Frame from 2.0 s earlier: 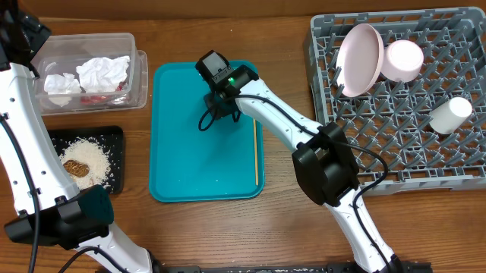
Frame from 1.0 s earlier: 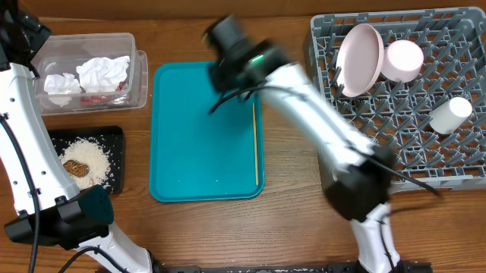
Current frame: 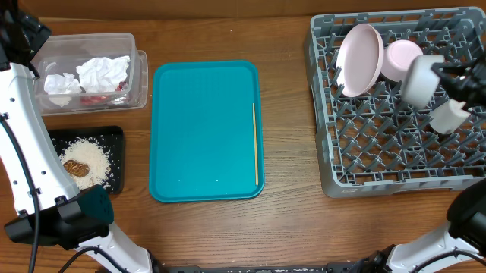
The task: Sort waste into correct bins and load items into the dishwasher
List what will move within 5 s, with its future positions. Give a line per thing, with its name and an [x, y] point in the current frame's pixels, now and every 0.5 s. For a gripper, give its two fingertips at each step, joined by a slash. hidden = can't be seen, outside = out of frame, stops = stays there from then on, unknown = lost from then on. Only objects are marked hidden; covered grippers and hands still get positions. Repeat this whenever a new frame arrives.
white bowl: [421, 80] [406, 90] [390, 99] [393, 107] [396, 115] [398, 122] [401, 128] [402, 134] stops
robot's right gripper: [428, 70]/[428, 70] [408, 90]/[407, 90] [399, 87]/[399, 88] [394, 90]/[394, 90] [409, 94]/[409, 94] [427, 98]/[427, 104] [450, 89]/[452, 93] [393, 122]/[393, 122] [419, 129]/[420, 130] [400, 107]/[401, 107] [272, 97]/[296, 99]

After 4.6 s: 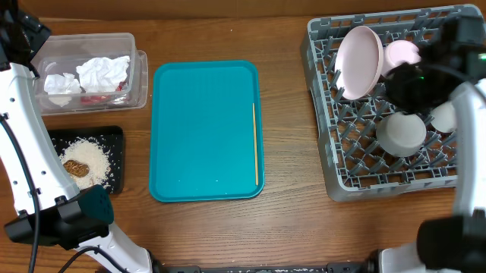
wooden chopstick: [255, 144] [255, 144] [255, 144] [251, 144] [242, 144] [284, 100] [338, 46] [330, 67] [324, 82] hidden hidden
robot's right gripper: [381, 95]/[384, 97] [253, 109]/[277, 109] [235, 147]/[257, 144] [238, 149]/[258, 146] [241, 148]/[244, 147] [248, 135]/[248, 135] [340, 46]/[341, 46] [338, 54]/[342, 54] [339, 66]/[345, 67] [365, 94]/[372, 95] [361, 165]/[411, 176]

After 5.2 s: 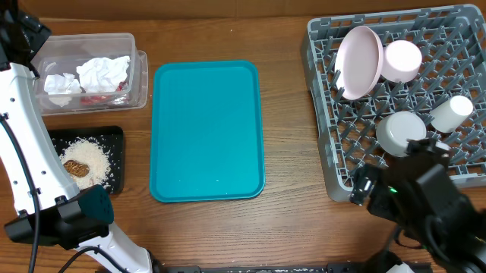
robot's left gripper: outside/[25, 37] outside/[25, 37] outside/[25, 37] outside/[25, 37] outside/[25, 37] outside/[25, 37] outside/[25, 37] outside/[25, 37] outside/[25, 37] outside/[25, 37] [1, 82]/[33, 43]
robot's right gripper: [357, 173]/[406, 189] [346, 166]/[393, 183] [318, 132]/[355, 132] [320, 159]/[353, 149] [347, 155]/[381, 155] [362, 150]/[399, 153] [363, 150]/[400, 153] [355, 153]/[396, 150] stops

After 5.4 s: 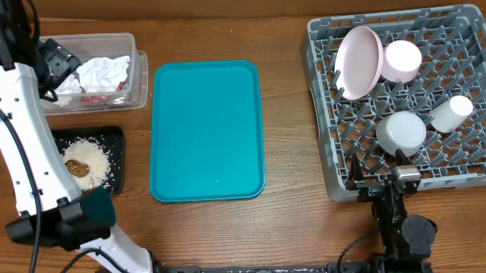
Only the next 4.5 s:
robot's left gripper: [35, 106]/[68, 71] [99, 95]/[139, 74] [122, 136]/[161, 127] [127, 152]/[166, 148] [128, 163]/[166, 158] stops

